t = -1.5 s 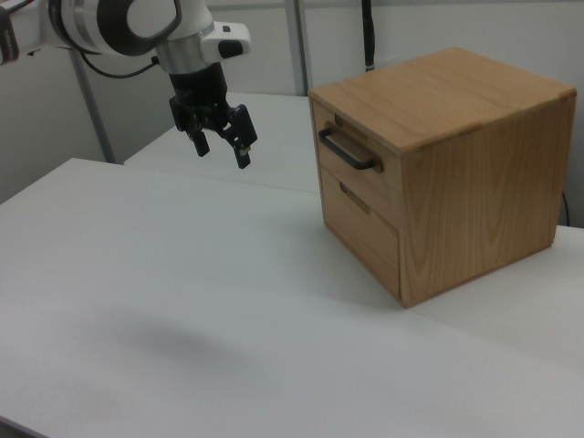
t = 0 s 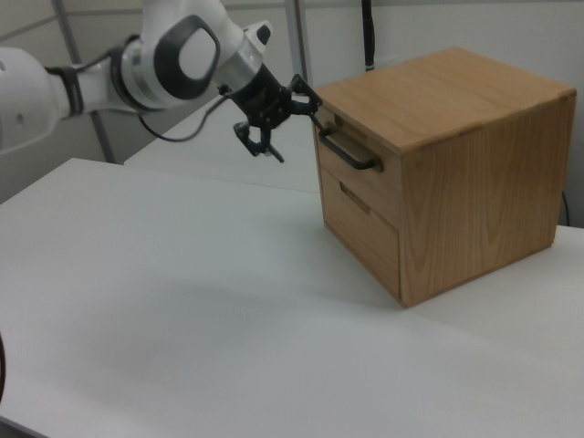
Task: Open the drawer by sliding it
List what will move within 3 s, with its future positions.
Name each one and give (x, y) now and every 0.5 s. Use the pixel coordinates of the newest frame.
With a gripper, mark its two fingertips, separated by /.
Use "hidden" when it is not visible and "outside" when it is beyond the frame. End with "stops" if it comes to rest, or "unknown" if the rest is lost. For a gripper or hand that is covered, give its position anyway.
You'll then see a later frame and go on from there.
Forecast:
wooden drawer with black handle: (391, 156) (391, 156) (379, 161) (366, 166) (339, 175) (319, 182) (319, 182)
black two-finger gripper: (283, 162)/(323, 130) (324, 162)/(350, 139) (326, 167)/(342, 152) (320, 173)/(327, 166) (265, 171)/(270, 166) (198, 169)/(213, 166) (150, 172)/(182, 175)

